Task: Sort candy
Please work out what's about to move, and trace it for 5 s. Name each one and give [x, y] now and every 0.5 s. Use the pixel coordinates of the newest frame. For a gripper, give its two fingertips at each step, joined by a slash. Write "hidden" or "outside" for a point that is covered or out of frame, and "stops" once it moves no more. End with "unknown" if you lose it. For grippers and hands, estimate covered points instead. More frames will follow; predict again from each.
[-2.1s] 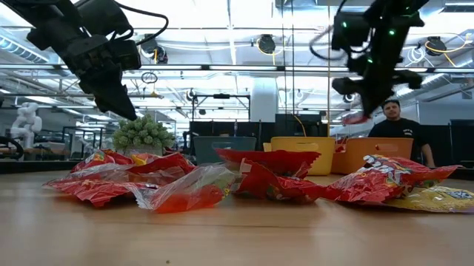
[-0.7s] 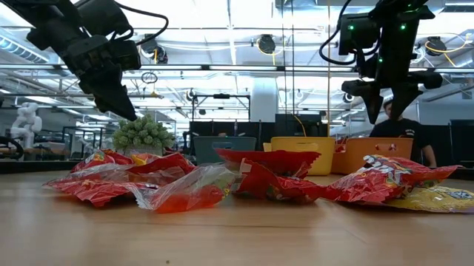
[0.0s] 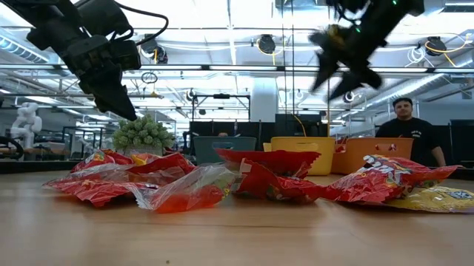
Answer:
red candy packet: hidden hidden hidden [298, 85] [338, 113] [369, 134] stops
yellow and red candy packet: [148, 163] [148, 163] [148, 163] [148, 163] [148, 163] [148, 163] [148, 163] [148, 163] [148, 163] [151, 166] [209, 114]
robot's left gripper: [135, 120]/[133, 114] [135, 120]/[133, 114] [134, 121]/[132, 115] [134, 120]/[133, 114] [137, 120]/[136, 115] [145, 114]/[144, 109] [145, 117]/[144, 107] [143, 118]/[142, 106] [153, 118]/[150, 106] [173, 181]/[174, 182] [223, 138]/[224, 138]
robot's right gripper: [312, 96]/[327, 104] [262, 124]/[267, 130] [255, 195]/[259, 194] [263, 88]/[263, 88] [350, 95]/[350, 95] [365, 126]/[375, 128] [382, 117]/[402, 123] [398, 101]/[414, 111] [408, 105]/[417, 113] [416, 118]/[420, 122] [440, 154]/[440, 154]

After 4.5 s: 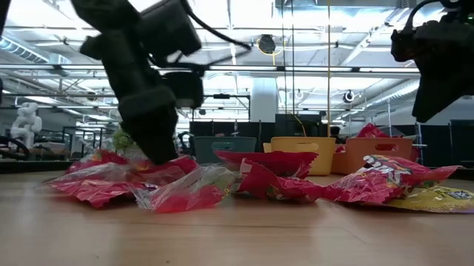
yellow and red candy packet: [151, 166] [209, 114] [259, 77] [285, 95] [292, 109] hidden hidden hidden hidden hidden hidden
robot's left gripper: [173, 181]/[174, 182] [223, 138]/[224, 138] [269, 75]/[271, 74] [298, 97]/[300, 96] [293, 115]/[300, 110] [310, 96]/[317, 91] [313, 92]/[320, 86] [309, 98]/[317, 92] [309, 97]/[317, 91] [310, 95]/[318, 89] [311, 84]/[319, 77]
robot's right gripper: [416, 118]/[420, 122] [440, 154]/[440, 154] outside outside [458, 179]/[463, 183] [441, 172]/[445, 175] stops

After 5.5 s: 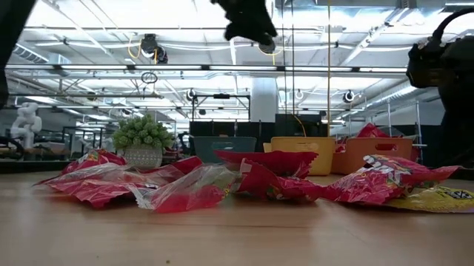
red Skittles packet: [93, 163] [93, 163] [93, 163] [93, 163] [87, 170] [110, 124] [207, 99] hidden hidden hidden hidden
robot's left gripper: [272, 43]/[278, 35] [190, 91]/[196, 79] [103, 130]/[101, 122] [117, 133]/[115, 122] [96, 176]/[96, 173] [98, 142]/[98, 141] [211, 99]/[211, 99] [330, 91]/[332, 90] [350, 99]/[357, 96] [314, 87]/[320, 84] [273, 83]/[280, 82]
robot's right gripper: [429, 168]/[434, 173] [409, 162]/[416, 169] [402, 154]/[410, 164] [402, 154]/[411, 165] [404, 156]/[410, 165] [405, 156]/[410, 165] [405, 157]/[408, 163] [389, 155]/[398, 164] [380, 154]/[392, 164] [380, 154]/[391, 164] [393, 159]/[400, 168]

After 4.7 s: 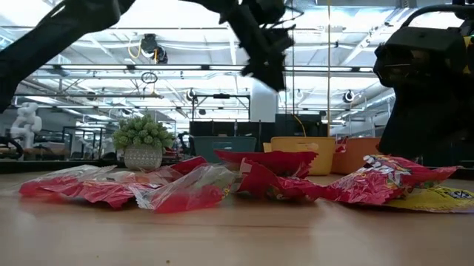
yellow candy packet: [424, 199] [424, 199] [424, 199] [424, 199] [419, 198] [409, 194] [378, 148] [301, 95] [287, 111] hidden hidden
red Skittles packet: [387, 180] [387, 180] [387, 180] [387, 180] [382, 176] [372, 167] [378, 176] [385, 185] stops
robot's left gripper: [281, 90]/[287, 87] [278, 73]/[285, 72] [225, 76]/[233, 74] [124, 69]/[123, 58] [128, 73]/[121, 64] [121, 75]/[109, 62] [137, 87]/[128, 78] [142, 90]/[135, 81] [150, 92]/[146, 83] [152, 95]/[148, 87] [151, 96]/[148, 88]
robot's right gripper: [380, 154]/[389, 163] [402, 162]/[408, 171] [410, 160]/[412, 169] [383, 135]/[373, 145] [403, 138]/[391, 145] [424, 233]/[404, 225] [386, 137]/[386, 137] [308, 92]/[308, 92] [295, 115]/[299, 115] stops

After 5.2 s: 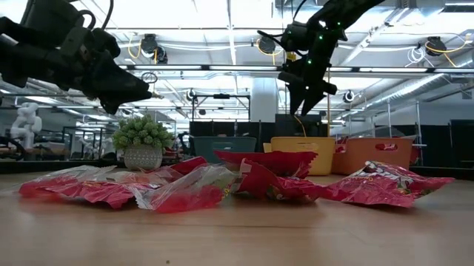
red candy in clear wrapper: hidden hidden hidden hidden hidden hidden hidden [237, 104] [225, 98] hidden hidden
red candy packet: [179, 170] [179, 170] [179, 170] [179, 170] [179, 170] [180, 170] [190, 172] [196, 174] stops
dark red candy packet: [268, 162] [268, 162] [268, 162] [268, 162] [268, 162] [269, 163] [276, 167] [279, 169] stops
robot's left gripper: [151, 96]/[148, 88] [152, 96]/[148, 88] [151, 96]/[148, 88] [151, 95]/[148, 87] [143, 114]/[140, 108] [141, 119]/[137, 113] [141, 119]/[137, 113] [143, 114]/[140, 107] [146, 109]/[142, 102] [149, 101]/[145, 94] [149, 102]/[145, 94]
robot's right gripper: [292, 115]/[302, 116] [290, 114]/[301, 115] [285, 111]/[295, 113] [268, 100]/[275, 103] [291, 101]/[303, 106] [274, 122]/[272, 123] [264, 193]/[261, 188] [236, 111]/[237, 111] [221, 98]/[222, 98] [220, 106]/[231, 109] [236, 99]/[249, 103]

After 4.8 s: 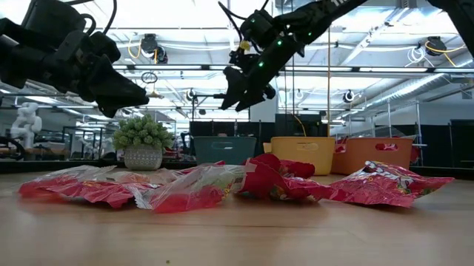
red candy packet: [196, 174] [196, 174] [196, 174] [201, 159] [213, 95] [292, 74] [356, 109] hidden hidden hidden hidden
robot's left gripper: [149, 102]/[145, 94] [149, 102]/[145, 94] [148, 102]/[145, 95] [148, 102]/[145, 95] [148, 102]/[145, 95] [148, 102]/[145, 95] [148, 102]/[145, 95] [148, 102]/[145, 95] [148, 102]/[145, 95] [150, 97]/[147, 89] [153, 88]/[150, 79]
robot's right gripper: [222, 108]/[235, 110] [243, 75]/[253, 85] [212, 120]/[213, 124] [211, 197]/[212, 193] [219, 97]/[220, 98] [296, 71]/[296, 71] [352, 102]/[356, 102] [344, 103]/[356, 101] [339, 109]/[347, 113] [379, 119]/[392, 125] [377, 113]/[396, 120]

